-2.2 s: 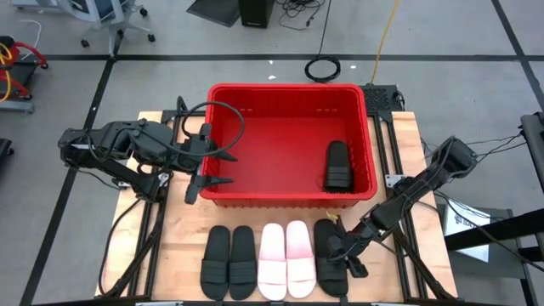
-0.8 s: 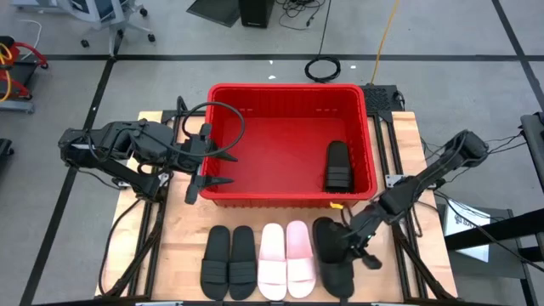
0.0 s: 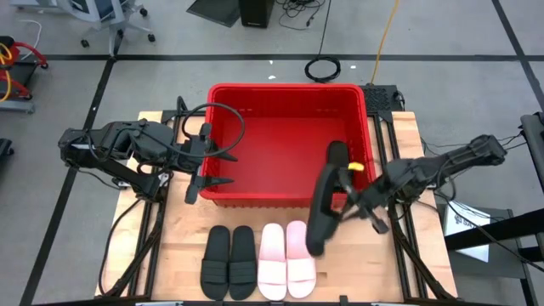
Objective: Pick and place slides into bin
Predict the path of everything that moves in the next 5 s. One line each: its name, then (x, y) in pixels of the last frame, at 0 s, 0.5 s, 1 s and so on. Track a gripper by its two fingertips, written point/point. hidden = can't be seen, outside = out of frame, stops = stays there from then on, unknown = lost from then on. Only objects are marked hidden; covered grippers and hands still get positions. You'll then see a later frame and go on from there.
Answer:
black slide sandal: (323, 209) (338, 135) (341, 111) (342, 111) (340, 125) (336, 135) (337, 145) stops
robot's left gripper: (237, 161)/(234, 180) (237, 157)/(235, 177) (236, 145)/(236, 165) (229, 135)/(230, 154) (227, 132)/(228, 151) stops
robot's right gripper: (338, 222)/(337, 221) (345, 147)/(345, 147) (336, 123)/(336, 123) (340, 117)/(340, 117) (338, 126)/(338, 125) (335, 139)/(335, 139) (334, 143)/(334, 143) (336, 141)/(336, 140) (334, 142)/(335, 137) (333, 143)/(335, 134) (335, 138)/(337, 128)

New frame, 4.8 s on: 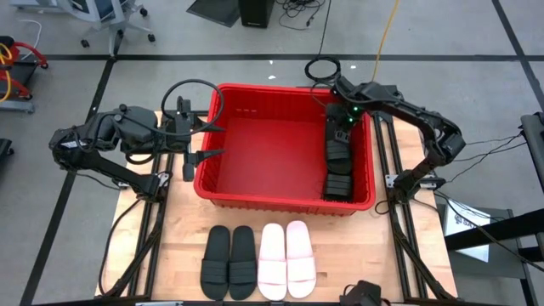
robot's left gripper: (224, 130)/(225, 150) (224, 130)/(225, 150) (224, 130)/(225, 150) (224, 132)/(225, 151) (222, 153)/(220, 173) (232, 191)/(225, 211) (237, 213)/(232, 233) (246, 224)/(245, 245) (244, 234)/(245, 254) (244, 237)/(247, 257) (240, 236)/(244, 256)
robot's right gripper: (334, 134)/(336, 124) (339, 141)/(341, 130) (336, 125)/(339, 115) (329, 112)/(335, 102) (321, 145)/(318, 134) (320, 198)/(312, 186) (324, 235)/(314, 222) (323, 240)/(316, 224) (324, 251)/(317, 235) (305, 262)/(300, 246) (306, 274)/(301, 259)

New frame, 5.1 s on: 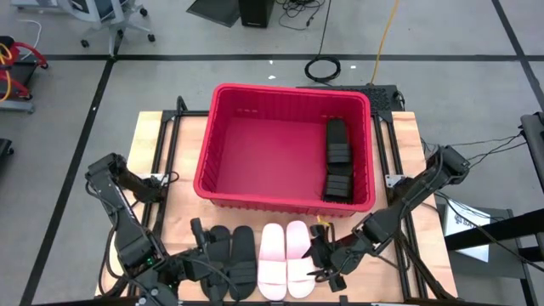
robot's right gripper: (306, 275)/(302, 260) (302, 272)/(299, 258) (302, 268)/(299, 254) (296, 243)/(296, 230) (293, 224)/(296, 211) (290, 229)/(292, 217) (289, 238)/(290, 225) (289, 258)/(288, 243) (293, 260)/(292, 245) (293, 286)/(288, 271) (285, 284)/(279, 268)

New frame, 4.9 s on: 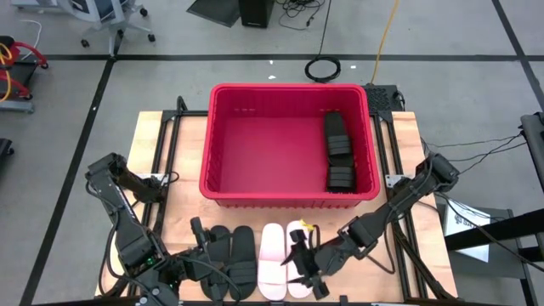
robot's right gripper: (287, 283)/(281, 267) (281, 280)/(277, 264) (293, 270)/(291, 255) (288, 271)/(287, 257) (285, 272)/(283, 258) (292, 267)/(291, 253) (300, 276)/(298, 264) (302, 273)/(300, 266) (300, 271)/(300, 270) (300, 274)/(300, 273) (302, 285)/(302, 285)

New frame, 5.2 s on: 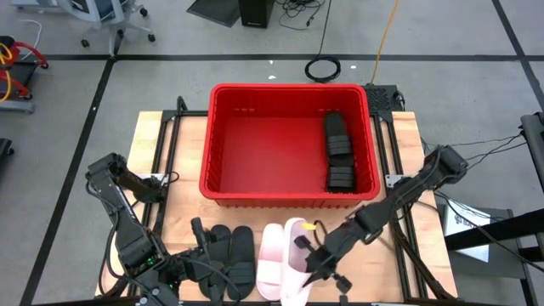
pink slide sandal: (297, 264) (315, 214) (331, 133) (325, 102) (320, 122) (315, 143) (314, 156) (313, 166) stops
robot's left gripper: (239, 236)/(244, 256) (233, 197)/(240, 217) (216, 117)/(224, 136) (221, 85)/(229, 103) (220, 71)/(228, 88) stops
robot's right gripper: (302, 287)/(302, 287) (320, 237)/(319, 236) (324, 153)/(324, 153) (318, 115)/(318, 115) (313, 122)/(313, 122) (313, 153)/(313, 153) (313, 170)/(313, 170) (314, 179)/(314, 179) (312, 183)/(312, 183) (313, 183)/(311, 180) (314, 182)/(311, 176)

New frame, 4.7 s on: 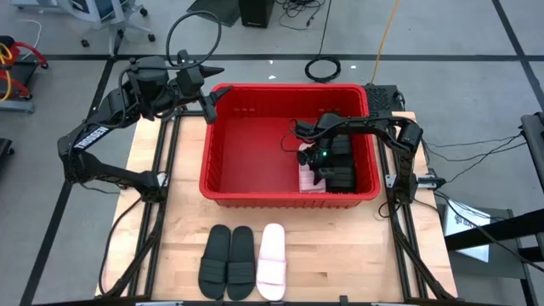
robot's left gripper: (223, 70)/(231, 86) (223, 70)/(231, 87) (223, 70)/(231, 87) (223, 71)/(231, 87) (230, 84)/(237, 101) (242, 144)/(239, 164) (252, 191)/(248, 211) (257, 226)/(254, 247) (253, 230)/(253, 251) stops
robot's right gripper: (313, 184)/(310, 179) (315, 177)/(313, 171) (310, 154)/(308, 146) (301, 126)/(301, 117) (293, 142)/(293, 133) (291, 193)/(286, 184) (300, 244)/(292, 235) (297, 251)/(291, 241) (292, 259)/(287, 250) (284, 273)/(280, 264) (283, 268)/(280, 259)

